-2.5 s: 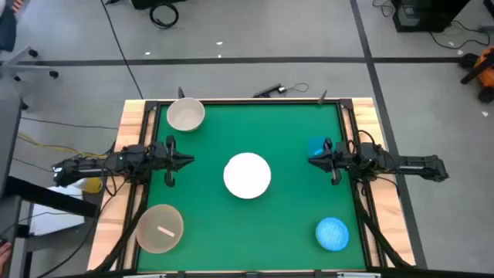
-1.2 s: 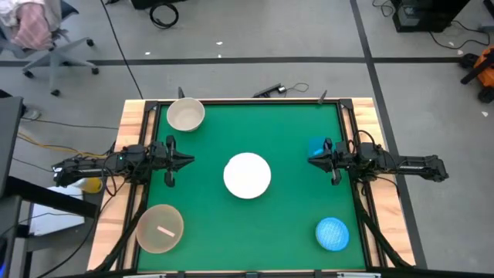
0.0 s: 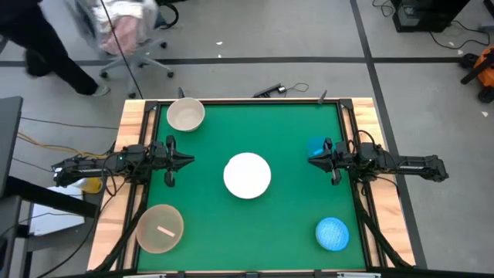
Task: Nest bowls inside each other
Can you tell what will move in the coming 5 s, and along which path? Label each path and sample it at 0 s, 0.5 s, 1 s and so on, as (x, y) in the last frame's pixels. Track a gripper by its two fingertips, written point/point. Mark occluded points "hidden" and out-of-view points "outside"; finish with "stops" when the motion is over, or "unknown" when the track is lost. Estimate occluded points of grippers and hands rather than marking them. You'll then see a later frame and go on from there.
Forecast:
translucent orange bowl: (160, 229) (160, 229) (160, 229) (160, 229) (160, 229) (160, 229) (160, 229) (160, 229) (161, 229) (163, 228) (172, 223)
robot's left gripper: (194, 158)/(194, 160) (194, 158)/(194, 160) (194, 157)/(194, 159) (191, 150)/(191, 152) (193, 152)/(193, 154) (198, 156)/(198, 158) (203, 146)/(204, 147) (215, 167)/(216, 174) (179, 203)/(180, 210) (167, 205)/(168, 213) (167, 196)/(168, 203)
robot's right gripper: (308, 161)/(308, 160) (308, 160)/(308, 159) (311, 150)/(311, 149) (312, 143)/(312, 142) (302, 151)/(303, 147) (289, 145)/(293, 141) (281, 150)/(285, 145) (278, 157)/(282, 151) stops

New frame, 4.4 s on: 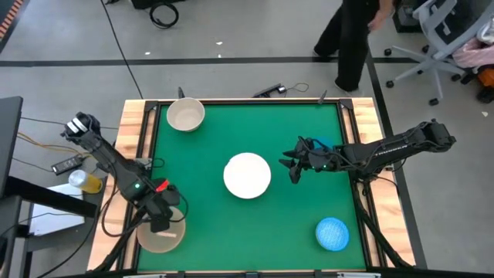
translucent orange bowl: (161, 229) (170, 224) (181, 216) (203, 193) (225, 171) (239, 166) (246, 165) (248, 165) (251, 166) (249, 172) (247, 175)
robot's left gripper: (169, 207)/(169, 215) (165, 196)/(167, 204) (182, 196)/(182, 197) (200, 166)/(200, 167) (222, 145)/(222, 146) (231, 142)/(231, 143) (235, 143)/(235, 144) (237, 144)/(237, 145) (239, 145)/(240, 147) (231, 139)/(235, 148) (227, 132)/(232, 141)
robot's right gripper: (279, 161)/(283, 154) (279, 158)/(283, 152) (277, 159)/(280, 154) (263, 164)/(266, 158) (250, 149)/(254, 142) (254, 130)/(259, 122) (249, 148)/(252, 139) (257, 147)/(260, 139) (260, 146)/(260, 145) (256, 156)/(256, 156) (255, 160)/(257, 155)

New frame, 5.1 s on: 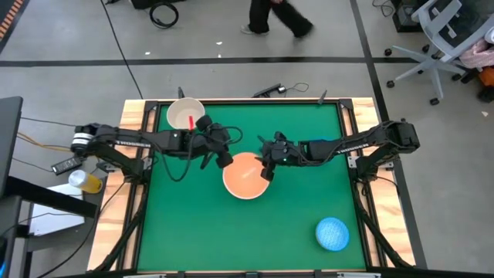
white bowl: (247, 175) (247, 175) (247, 175) (247, 175) (247, 175) (247, 175) (247, 175) (246, 177) (245, 182) (243, 187) (241, 195)
translucent orange bowl: (246, 175) (247, 175) (247, 175) (247, 175) (247, 175) (247, 175) (247, 175) (246, 177) (245, 182) (243, 187) (241, 194)
beige bowl: (185, 114) (185, 114) (185, 114) (185, 113) (183, 110) (188, 114) (216, 121) (237, 132) (245, 139) (253, 146) (251, 162)
robot's left gripper: (227, 132)/(232, 141) (221, 134)/(226, 142) (208, 135)/(212, 142) (196, 129)/(199, 135) (192, 124)/(195, 129) (197, 130)/(197, 130) (222, 142)/(222, 143) (236, 151)/(236, 151) (238, 155)/(238, 155) (237, 156)/(238, 165) (227, 147)/(231, 158)
robot's right gripper: (255, 157)/(258, 151) (259, 164)/(261, 157) (270, 153)/(274, 145) (275, 159)/(278, 152) (275, 159)/(279, 151) (275, 159)/(279, 151) (266, 134)/(271, 126) (252, 118)/(259, 107) (257, 121)/(260, 117) (263, 126)/(264, 126) (254, 131)/(254, 131)

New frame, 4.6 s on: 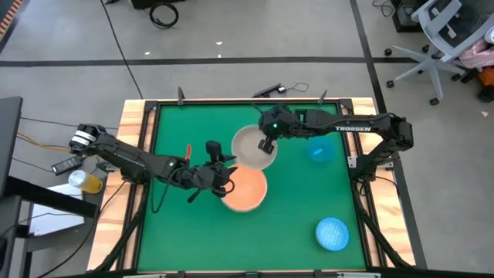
white bowl: (243, 188) (241, 197) (239, 205) (239, 206) (239, 206) (239, 206) (244, 205) (249, 201) (251, 194) (253, 189) (253, 189)
translucent orange bowl: (243, 188) (241, 196) (239, 205) (239, 206) (239, 206) (239, 206) (244, 205) (249, 201) (251, 194) (253, 189) (253, 189)
beige bowl: (255, 148) (249, 165) (244, 183) (246, 204) (240, 203) (239, 203) (244, 203) (249, 199) (251, 193) (253, 188) (253, 188)
robot's left gripper: (236, 156)/(237, 166) (226, 148)/(230, 159) (227, 156)/(231, 166) (229, 156)/(233, 167) (230, 167)/(233, 178) (213, 234)/(209, 241) (230, 233)/(229, 235) (232, 202)/(231, 205) (219, 174)/(219, 177) (222, 163)/(223, 166) (222, 149)/(223, 152)
robot's right gripper: (261, 132)/(261, 132) (253, 134)/(253, 134) (248, 163)/(248, 163) (250, 183)/(250, 182) (249, 178)/(250, 171) (278, 162)/(281, 153) (306, 164)/(311, 156) (315, 163)/(320, 156) (311, 156)/(317, 151) (310, 157)/(311, 157) (306, 153)/(310, 149)

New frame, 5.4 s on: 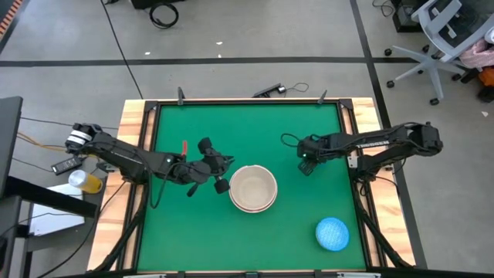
translucent blue bowl: (320, 148) (293, 147) (277, 162) (261, 177) (252, 186) stops
light blue patterned bowl: (332, 234) (332, 234) (332, 234) (332, 234) (332, 234) (332, 234) (331, 235) (330, 238) (285, 202) (266, 192) (253, 188)
robot's left gripper: (233, 157)/(235, 160) (232, 157)/(234, 160) (230, 146)/(234, 156) (230, 140)/(235, 149) (235, 142)/(239, 151) (244, 171)/(245, 181) (236, 194)/(235, 205) (232, 204)/(231, 215) (232, 202)/(232, 212) (232, 199)/(232, 209) (232, 197)/(232, 207)
robot's right gripper: (308, 161)/(312, 156) (286, 159)/(286, 159) (258, 193)/(258, 193) (256, 200)/(256, 198) (262, 186)/(263, 177) (311, 199)/(316, 191) (334, 221)/(338, 213) (333, 229)/(334, 226) (290, 198)/(290, 197) (261, 179)/(262, 178) (258, 180)/(264, 174)

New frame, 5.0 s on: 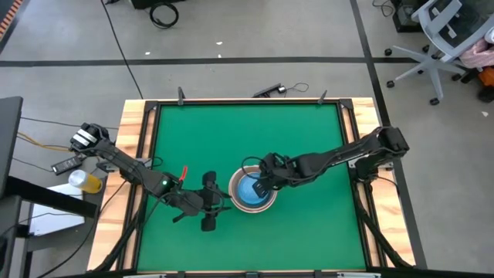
robot's left gripper: (232, 197)/(232, 207) (232, 195)/(233, 205) (231, 193)/(232, 203) (231, 192)/(232, 202) (231, 191)/(232, 201) (231, 191)/(232, 201) (231, 191)/(232, 201) (231, 191)/(232, 201) (223, 178)/(224, 188) (218, 157)/(219, 163) (202, 148)/(204, 154)
robot's right gripper: (258, 180)/(264, 174) (252, 174)/(259, 168) (256, 174)/(263, 169) (255, 175)/(261, 168) (258, 178)/(260, 174) (256, 171)/(257, 171) (261, 177)/(262, 176) (258, 180)/(262, 175) (277, 169)/(282, 159) (285, 173)/(285, 164) (296, 154)/(297, 146)

